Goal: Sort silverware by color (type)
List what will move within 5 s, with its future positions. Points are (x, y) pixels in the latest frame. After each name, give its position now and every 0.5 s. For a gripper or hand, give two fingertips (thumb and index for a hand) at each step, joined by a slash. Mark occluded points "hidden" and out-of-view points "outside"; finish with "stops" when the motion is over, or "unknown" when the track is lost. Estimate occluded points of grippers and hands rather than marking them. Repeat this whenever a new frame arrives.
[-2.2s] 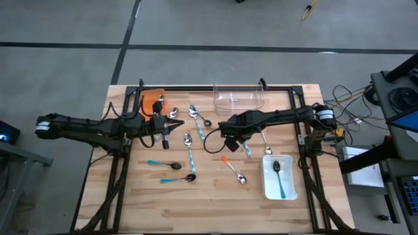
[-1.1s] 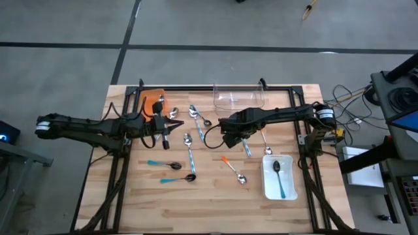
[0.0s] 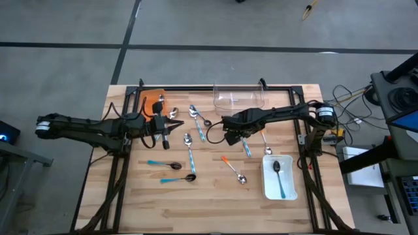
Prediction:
silver spoon with blue patterned handle: (242, 139) (242, 139) (242, 139) (241, 138) (238, 136) (227, 125) (219, 104) (216, 89) (231, 86) (238, 83) (239, 85)
robot's left gripper: (184, 122)/(184, 122) (184, 122)/(184, 122) (184, 122)/(184, 122) (184, 122)/(184, 122) (184, 122)/(184, 122) (184, 122)/(184, 122) (184, 122)/(184, 122) (184, 121)/(184, 121) (183, 110)/(183, 110) stops
robot's right gripper: (238, 137)/(246, 133) (239, 140)/(247, 136) (239, 141)/(244, 138) (240, 141)/(240, 140) (236, 138)/(237, 138) (225, 126)/(225, 125) (217, 104)/(218, 104) (216, 90)/(216, 90) (231, 87)/(231, 86) (239, 84)/(239, 84) (239, 85)/(239, 85)

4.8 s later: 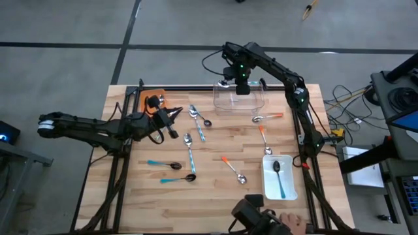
silver spoon with blue patterned handle: (239, 84) (238, 87) (237, 90) (236, 93) stops
human hand: (276, 223)/(283, 213) (270, 223)/(276, 213) (267, 220)/(273, 211) (264, 219)/(270, 210) (263, 219)/(269, 210) (262, 219)/(268, 210) (262, 219)/(268, 210) (261, 218)/(267, 210) (260, 217)/(266, 210) (260, 214)/(267, 211) (261, 217)/(269, 218)
robot's right gripper: (239, 85)/(239, 84) (238, 89)/(238, 89) (235, 91)/(235, 91) (236, 95)/(236, 94) (236, 97)/(236, 96) (236, 97)/(236, 97) (235, 97)/(235, 96) (235, 96)/(235, 96) (236, 96)/(236, 96) (236, 97)/(236, 95) (235, 95)/(235, 92)

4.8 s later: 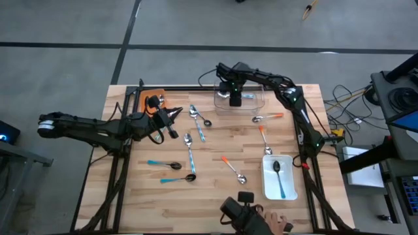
black spoon with teal handle: (165, 164) (165, 164) (165, 164) (165, 164) (165, 164) (165, 164) hidden hidden hidden hidden (175, 152)
human hand: (260, 213)/(268, 212) (262, 222)/(270, 227) outside outside outside outside outside outside outside outside outside
robot's left gripper: (182, 108)/(182, 108) (182, 108)/(182, 108) (184, 114)/(184, 114) (190, 129)/(190, 129) (185, 142)/(185, 142) (179, 158)/(179, 158) (174, 164)/(174, 164) (170, 162)/(170, 170) (167, 163)/(167, 167) (167, 162)/(167, 162) (185, 149)/(185, 149)
robot's right gripper: (235, 97)/(235, 94) (233, 92)/(233, 90) (234, 98)/(234, 98) (234, 115)/(234, 115) (233, 126)/(233, 125) (233, 135)/(233, 135) (231, 144)/(231, 144) (232, 144)/(232, 144) (231, 144)/(231, 144) (231, 144)/(231, 144) (226, 143)/(226, 143)

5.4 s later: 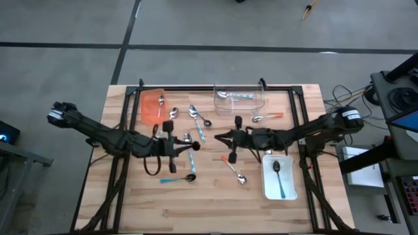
black spoon with teal handle: (184, 148) (189, 154) (194, 147) (197, 146) (200, 144) (202, 145) (202, 145) (204, 145) (213, 143) (221, 142) (225, 142)
robot's left gripper: (195, 144)/(195, 144) (201, 155)/(201, 155) (205, 145)/(205, 145) (206, 145)/(206, 145) (212, 143)/(212, 143) (214, 142)/(214, 142) (214, 142)/(214, 142) (213, 141)/(213, 142) (212, 142)/(212, 144) (206, 139)/(206, 141) (210, 138)/(210, 143)
robot's right gripper: (214, 137)/(214, 137) (210, 142)/(210, 142) (211, 143)/(211, 143) (211, 146)/(211, 140) (209, 147)/(209, 137) (207, 146)/(207, 139) (207, 144)/(207, 141) (207, 143)/(207, 140) (208, 142)/(208, 142) (216, 138)/(216, 137) (220, 139)/(220, 139)

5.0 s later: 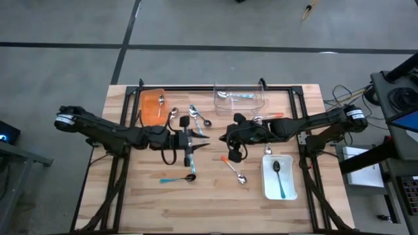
black spoon with teal handle: (225, 142) (225, 142) (225, 142) (225, 142) (224, 142) (222, 138) (219, 132) (217, 126) (218, 126) (219, 127) (223, 128)
robot's left gripper: (210, 138)/(210, 143) (218, 135)/(219, 143) (223, 135)/(223, 143) (225, 139)/(226, 140) (224, 137)/(224, 137) (220, 128)/(220, 128) (214, 118)/(214, 118) (213, 117)/(213, 117) (214, 118)/(214, 118) (214, 119)/(215, 120) (211, 117)/(213, 121)
robot's right gripper: (220, 139)/(220, 139) (220, 140)/(220, 140) (220, 140)/(220, 140) (220, 140)/(220, 140) (220, 140)/(221, 138) (221, 138)/(223, 130) (223, 126)/(227, 120) (214, 126)/(217, 120) (215, 123)/(216, 122) (216, 122)/(216, 122) (218, 122)/(219, 122)

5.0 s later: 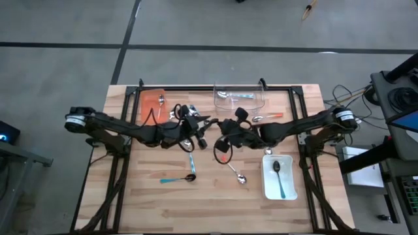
black spoon with teal handle: (223, 128) (233, 129) (253, 145) (273, 161) (273, 176) (276, 176) (274, 177) stops
robot's left gripper: (211, 117)/(213, 121) (199, 114)/(201, 119) (188, 109)/(191, 114) stops
robot's right gripper: (218, 122)/(219, 122) (229, 127)/(229, 126) (251, 141)/(251, 141) (269, 156)/(269, 156) (269, 171)/(269, 171) (276, 176)/(276, 176) (274, 173)/(274, 173) (270, 174)/(271, 174) (270, 175)/(271, 175) (269, 176)/(273, 176) (268, 179)/(272, 180)

